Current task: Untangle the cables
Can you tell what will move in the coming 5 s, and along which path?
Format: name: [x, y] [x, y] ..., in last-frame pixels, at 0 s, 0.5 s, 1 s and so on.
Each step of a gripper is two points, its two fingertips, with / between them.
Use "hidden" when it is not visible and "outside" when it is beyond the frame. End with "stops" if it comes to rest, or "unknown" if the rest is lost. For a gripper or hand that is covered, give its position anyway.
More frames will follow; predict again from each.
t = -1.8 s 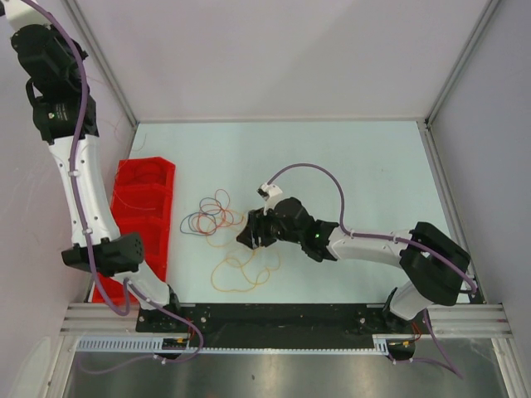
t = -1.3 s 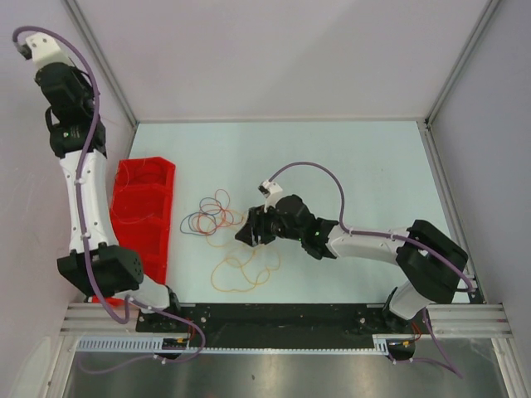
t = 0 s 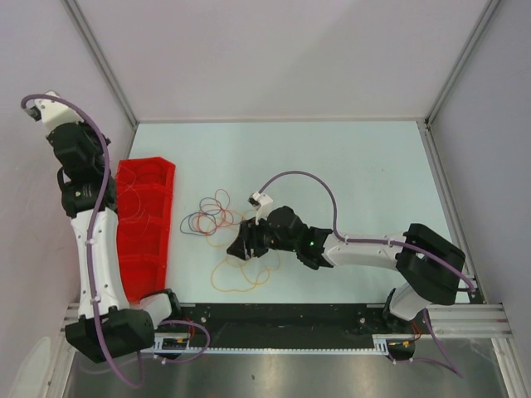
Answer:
robot's left gripper: [82, 127]/[82, 127] [106, 146]/[106, 146] [127, 172]/[127, 172] [134, 190]/[137, 187] [118, 188]/[138, 167] [161, 181]/[188, 170] [207, 198]/[232, 195] [230, 205]/[254, 207] [243, 217]/[264, 221] [239, 226]/[260, 230] [246, 226]/[259, 228]
robot's right gripper: [228, 250]/[239, 244] [228, 250]/[239, 244] [228, 251]/[239, 245] [230, 253]/[241, 247] [236, 248]/[251, 240] [260, 234]/[283, 228] [289, 246]/[313, 245] [293, 238]/[316, 239] [305, 218]/[321, 224] [302, 213]/[316, 219] [302, 214]/[315, 219]

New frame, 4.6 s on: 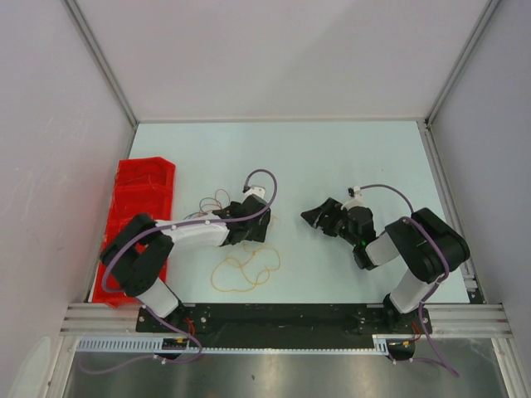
yellow cable: [245, 230] [247, 228] [257, 203] [257, 192] [206, 191] [246, 222] [246, 229] stops
robot's left gripper: [240, 228]/[260, 232] [250, 226]/[254, 227] [255, 194]/[255, 194] [239, 170]/[239, 170] [179, 115]/[179, 115] [263, 158]/[263, 158] [244, 211]/[245, 211] [236, 213]/[260, 219] [241, 229]/[264, 240] [256, 202]/[279, 215] [249, 214]/[271, 225]

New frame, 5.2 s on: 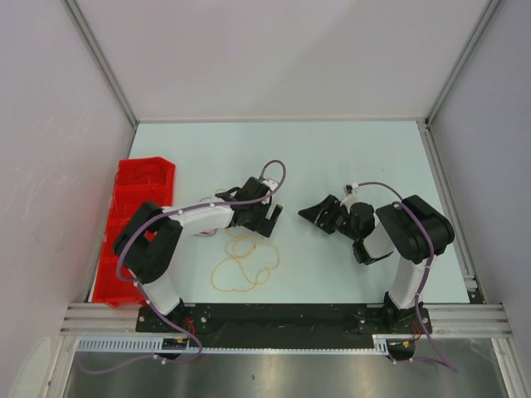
yellow cable: [246, 229] [246, 229] [242, 232] [205, 217] [168, 202] [150, 221] hidden [129, 211] hidden [144, 237] [147, 238]
robot's left gripper: [247, 220]/[270, 231] [243, 229]/[261, 237] [249, 235]/[249, 235] [255, 200]/[255, 200] [185, 166]/[185, 166] [144, 195]/[144, 195] [136, 209]/[136, 209] [116, 190]/[116, 190] [114, 213]/[114, 213] [131, 225]/[131, 225] [139, 228]/[139, 227]

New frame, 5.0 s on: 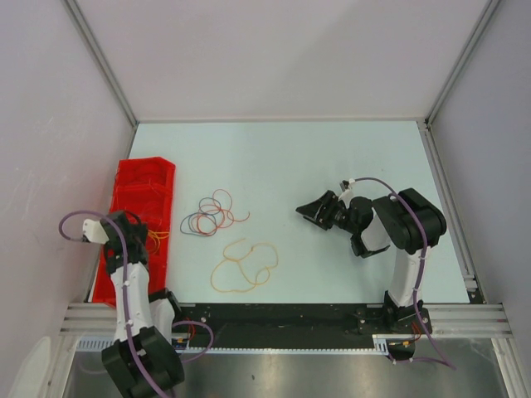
yellow cable: [245, 266] [245, 266] [245, 266] [245, 266] [245, 266] [245, 266] [245, 266] [245, 266] [248, 265] [255, 258] [250, 241]
robot's left gripper: [139, 228]/[139, 228] [120, 221]/[131, 195] [170, 208]/[193, 195] [217, 228]/[244, 229] [235, 244]/[261, 252] [232, 263]/[259, 270] [236, 267]/[264, 274] [238, 265]/[266, 270] [246, 258]/[263, 261] [249, 257]/[249, 257] [244, 229]/[244, 229]

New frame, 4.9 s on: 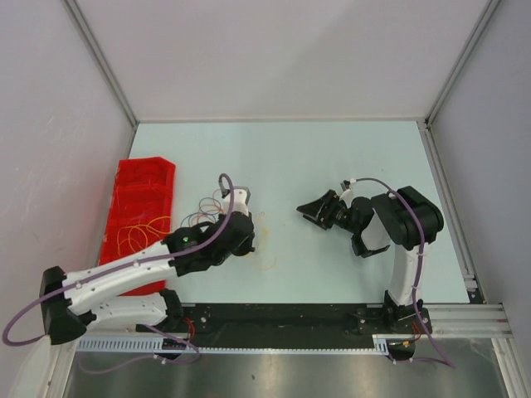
yellow cable: [259, 242] [230, 238] hidden hidden [131, 241] [132, 258] [134, 280] stops
robot's left gripper: [252, 234]/[252, 234] [220, 214]/[220, 214] [172, 189]/[172, 189] [136, 197]/[136, 197] [116, 232]/[116, 232] [110, 252]/[110, 252] [105, 267]/[108, 241] [104, 265]/[114, 235] [168, 214]/[195, 201] [198, 206]/[224, 201] [214, 210]/[237, 208]

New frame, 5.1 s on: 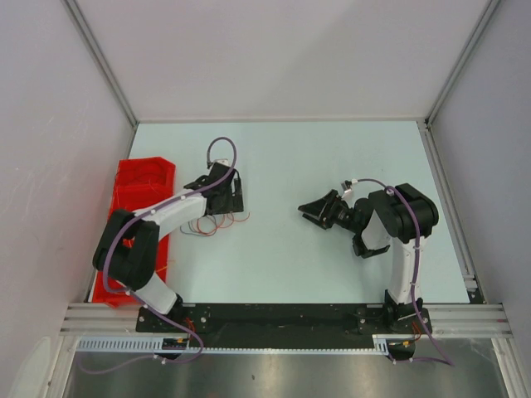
orange-red cable: [217, 215] [217, 215] [221, 214] [231, 198] [226, 185] [221, 173] [215, 171] [208, 165] [155, 119] [148, 104] [176, 110]
dark blue cable: [200, 219] [200, 219] [202, 219] [211, 219] [214, 220] [218, 221] [218, 224] [217, 225] [188, 201] [180, 197] [218, 201]
robot's left gripper: [215, 210]/[238, 208] [221, 215]/[236, 214] [233, 212]/[233, 212] [240, 176]/[240, 176] [231, 163]/[231, 163] [219, 163]/[219, 163] [211, 164]/[211, 164] [208, 163]/[208, 163] [147, 81]/[147, 81] [137, 72]/[137, 72] [175, 82]/[175, 82]
robot's right gripper: [300, 208]/[305, 215] [300, 208]/[305, 215] [301, 208]/[305, 215] [301, 207]/[305, 215] [296, 213]/[309, 219] [299, 205]/[318, 206] [302, 192]/[319, 196] [293, 196]/[317, 195] [291, 212]/[316, 210] [283, 220]/[306, 215] [247, 218]/[265, 208]

